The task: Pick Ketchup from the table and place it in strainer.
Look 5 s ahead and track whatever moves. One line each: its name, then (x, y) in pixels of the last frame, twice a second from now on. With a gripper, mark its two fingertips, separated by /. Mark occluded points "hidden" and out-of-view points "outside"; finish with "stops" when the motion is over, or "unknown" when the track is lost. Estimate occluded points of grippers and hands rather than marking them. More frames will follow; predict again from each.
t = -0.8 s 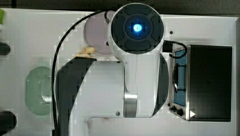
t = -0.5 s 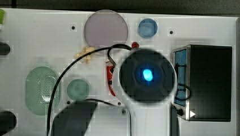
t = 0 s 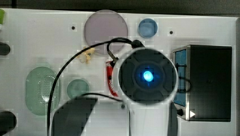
red ketchup bottle: (113, 80) (113, 80) (113, 80) (113, 80) (113, 80) (113, 80) (113, 78) (115, 83) (94, 85) (72, 88) (48, 90)
gripper: (137, 90)/(119, 69) (130, 76)/(110, 69) (127, 73)/(108, 75) (128, 77)/(110, 80) (125, 82)/(109, 84) (123, 83)/(110, 85) (120, 80)/(110, 81) (125, 86)/(113, 88) (116, 80)/(101, 82) (83, 88)/(69, 90) (51, 91)/(37, 92)

